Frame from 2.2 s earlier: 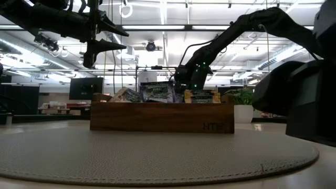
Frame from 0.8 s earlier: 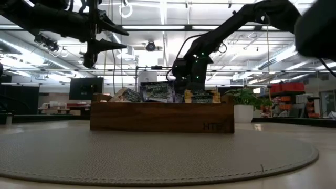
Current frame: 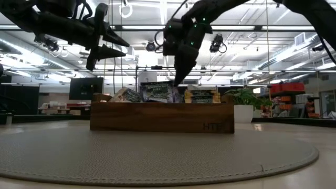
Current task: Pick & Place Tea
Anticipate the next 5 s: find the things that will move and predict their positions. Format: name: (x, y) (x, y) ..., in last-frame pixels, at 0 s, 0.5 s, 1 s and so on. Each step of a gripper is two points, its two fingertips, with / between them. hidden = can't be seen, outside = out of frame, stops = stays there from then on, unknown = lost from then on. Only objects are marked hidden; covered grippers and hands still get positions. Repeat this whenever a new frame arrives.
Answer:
beige printed tea packet: hidden (157, 71) (149, 65) (150, 62) (151, 59) (149, 57) (138, 64) (127, 70) (121, 85) (126, 97) (127, 101)
robot's left gripper: (126, 54)/(129, 45) (128, 55)/(130, 47) (133, 46)/(134, 38) (142, 53)/(142, 46) (142, 55)/(142, 49) (141, 52)/(141, 52) (124, 42)/(124, 42) (116, 40)/(116, 40) (121, 72)/(121, 72) (124, 85)/(124, 85) (126, 88)/(126, 87)
robot's right gripper: (175, 86)/(175, 86) (164, 59)/(164, 59) (156, 49)/(156, 49) (154, 47)/(154, 47) (151, 42)/(151, 42) (150, 37)/(150, 37) (160, 24)/(162, 33) (164, 29)/(166, 38) (167, 32)/(170, 42) stops

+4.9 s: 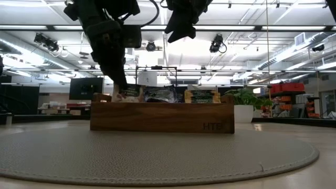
robot's left gripper: (126, 88)/(126, 88) (131, 78)/(132, 71) (140, 48)/(142, 42) (147, 45)/(148, 38) (140, 90)/(142, 86) (133, 114)/(134, 114) (132, 121)/(133, 122) (134, 124)/(135, 124) (142, 105)/(142, 105) (157, 85)/(157, 85) (163, 78)/(163, 78)
robot's right gripper: (166, 32)/(169, 41) (165, 31)/(168, 40) (157, 13)/(159, 25) outside/(185, 12) (210, 37)/(215, 48) (213, 48)/(219, 59) (214, 48)/(219, 60) (215, 51)/(221, 61) (212, 48)/(219, 60) (197, 47)/(204, 62) (184, 54)/(191, 69)

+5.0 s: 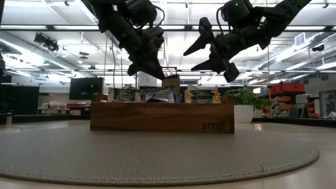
tan tea packet with barcode: (171, 87) (175, 80) (166, 63) (134, 40) (120, 54) (121, 87) (123, 101) (124, 106) (124, 111) stops
robot's left gripper: (163, 78)/(163, 78) (168, 73)/(168, 73) (161, 46)/(161, 46) (120, 12)/(120, 12) (97, 44)/(97, 44) (104, 73)/(104, 73) (115, 86)/(114, 84) (129, 66)/(128, 61) (141, 14)/(141, 10) outside outside
robot's right gripper: (184, 54)/(191, 69) (187, 59)/(195, 73) (188, 60)/(196, 74) (191, 59)/(198, 73) (191, 59)/(198, 73) (192, 59)/(198, 74) (191, 59)/(198, 73) (193, 37)/(197, 53) outside/(207, 13) outside outside

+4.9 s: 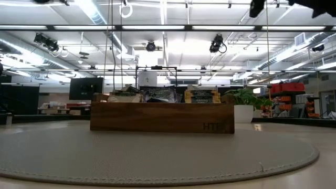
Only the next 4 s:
robot's left gripper: outside (110, 1)/outside (93, 11)/(90, 6) (76, 6)/(72, 1) (78, 12)/(75, 8) (82, 32)/(79, 29) (88, 43)/(87, 39) stops
robot's right gripper: outside outside outside/(263, 5) outside/(271, 11) (277, 27)/(264, 41) (273, 38)/(262, 51) stops

